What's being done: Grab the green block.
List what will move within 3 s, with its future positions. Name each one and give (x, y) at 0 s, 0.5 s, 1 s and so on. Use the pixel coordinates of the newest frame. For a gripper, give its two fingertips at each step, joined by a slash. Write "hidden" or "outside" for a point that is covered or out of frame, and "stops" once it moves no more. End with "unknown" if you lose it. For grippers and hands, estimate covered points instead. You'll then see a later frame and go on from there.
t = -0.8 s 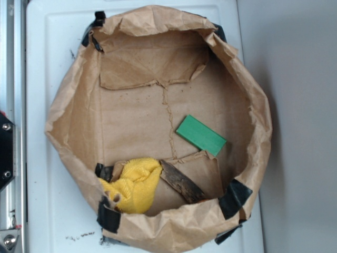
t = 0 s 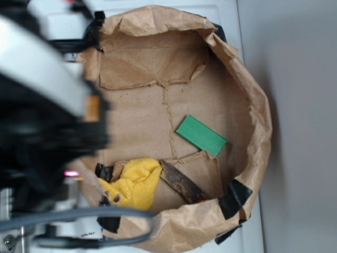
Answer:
green block: (201, 135) (201, 135) (201, 135) (201, 135) (201, 135) (195, 135) (193, 135)
black robot gripper: (63, 103)/(63, 150) (170, 101)/(165, 149) (225, 104)/(213, 148) (212, 111)/(196, 149) (210, 118)/(195, 149) (205, 123)/(192, 148) (204, 125)/(194, 148)

